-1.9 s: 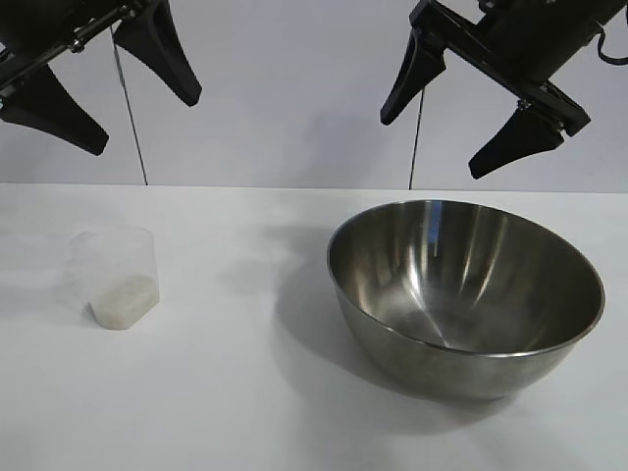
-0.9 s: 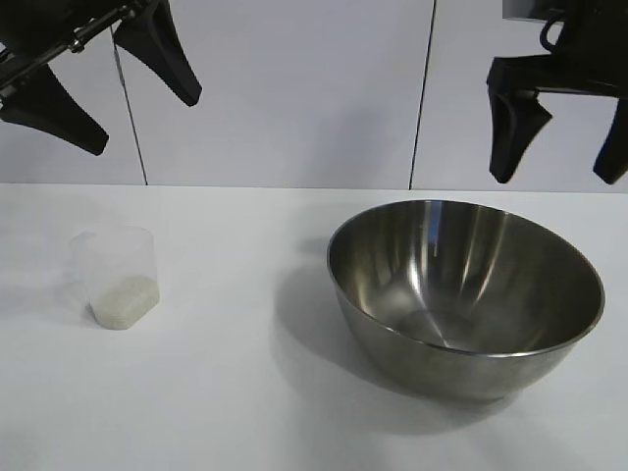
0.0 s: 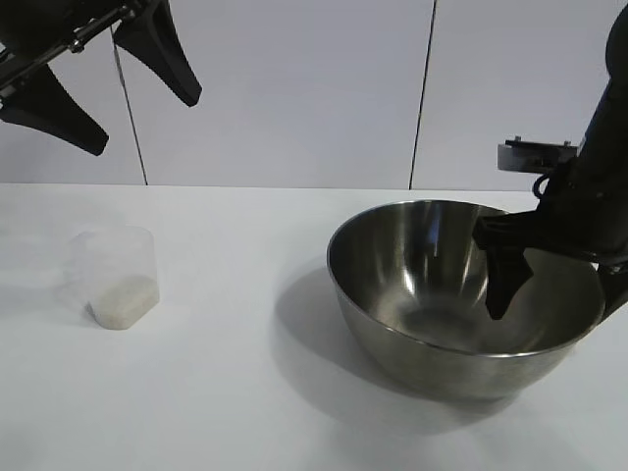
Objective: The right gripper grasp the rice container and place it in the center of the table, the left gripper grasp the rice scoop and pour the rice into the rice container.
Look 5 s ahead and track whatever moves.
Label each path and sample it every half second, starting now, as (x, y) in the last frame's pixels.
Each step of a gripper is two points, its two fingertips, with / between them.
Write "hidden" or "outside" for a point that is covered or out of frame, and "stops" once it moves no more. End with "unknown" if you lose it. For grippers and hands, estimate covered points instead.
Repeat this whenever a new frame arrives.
stainless steel bowl: (465, 298) (438, 296) (435, 236) (365, 267) (338, 278) (335, 280) stops
robot's left gripper: (144, 142)/(199, 110) (144, 142)/(199, 110) (144, 142)/(199, 110) (144, 141)/(199, 109) (144, 141)/(199, 110) (144, 140)/(198, 110) (144, 140)/(198, 110) (144, 140)/(198, 110) (145, 121)/(197, 99) (45, 61)/(101, 72) outside/(25, 45)
robot's right gripper: (509, 322)/(574, 330) (521, 341)/(523, 341) (515, 283)/(516, 284) (450, 288)/(451, 288) (400, 300)/(401, 300) (417, 303)/(417, 304) (403, 298)/(426, 306) (383, 227)/(441, 249) (454, 153)/(513, 183) stops

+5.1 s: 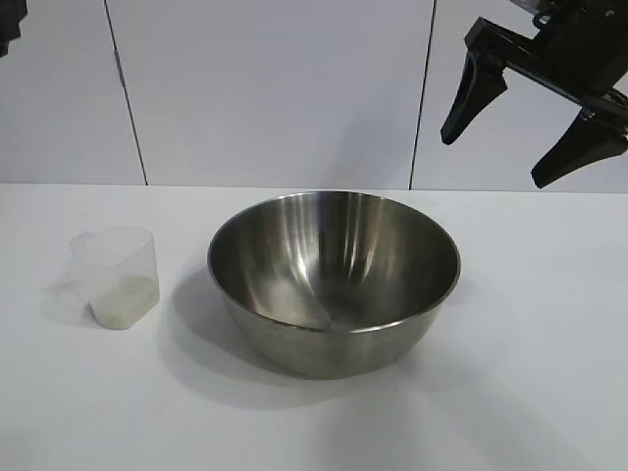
clear plastic rice scoop: (117, 276) (117, 276) (117, 276) (117, 276) (117, 276) (124, 274) (133, 269) (135, 255) (135, 215) (168, 134) (227, 160)
white rice: (125, 302) (125, 302) (125, 302) (125, 302) (125, 302) (132, 300) (140, 295) (140, 281) (138, 242) (165, 163) (217, 181)
robot's left gripper: outside/(18, 13) outside/(44, 186) outside/(23, 288) (1, 278)/(53, 294) (34, 263)/(81, 281) (65, 254)/(108, 273) (78, 242)/(120, 260) (113, 236)/(127, 241) (130, 198)/(131, 199) (167, 99)/(168, 99) (270, 93)/(270, 94)

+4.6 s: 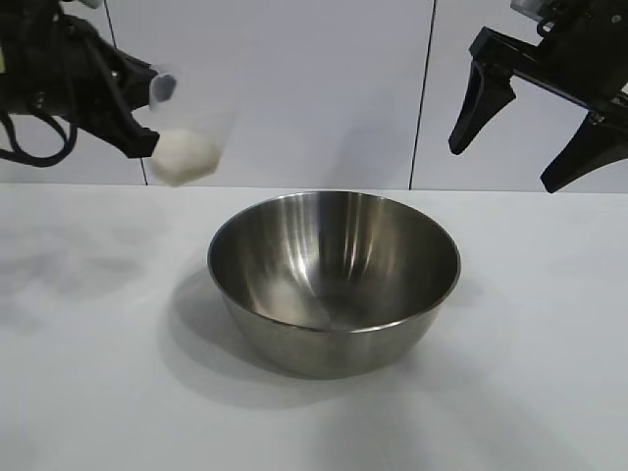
clear plastic rice scoop: (191, 128) (236, 168) (281, 209) (287, 181) (286, 164) (303, 149) (321, 107) (288, 91) (219, 153) (151, 215) (159, 242)
white rice: (184, 157) (226, 187) (268, 217) (299, 237) (314, 291) (324, 307) stops
robot's left gripper: (192, 95)/(192, 95) (286, 99)/(287, 100) (324, 163)/(324, 164) (345, 138)/(344, 139) (342, 146)/(342, 146) (354, 124)/(354, 125) (347, 37)/(348, 38) (213, 17)/(214, 17) (111, 155)/(112, 155) (120, 208)/(121, 209) (148, 233)/(148, 233)

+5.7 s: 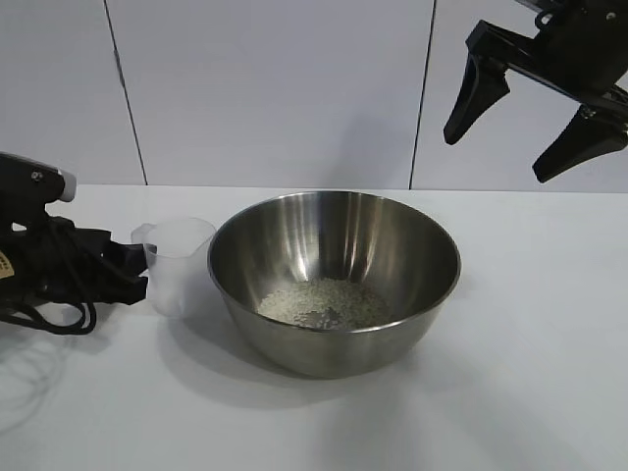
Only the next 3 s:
robot's left gripper: (137, 252)/(166, 262) (94, 261)/(132, 274) (12, 174)/(75, 167) (38, 69)/(103, 54) (126, 102)/(183, 75) (148, 142)/(204, 114) (149, 142)/(205, 114)
robot's right gripper: (458, 154)/(516, 180) (458, 154)/(516, 180) (458, 155)/(516, 181) (458, 156)/(516, 181) (447, 154)/(504, 183) (439, 149)/(494, 181) (438, 148)/(493, 180)

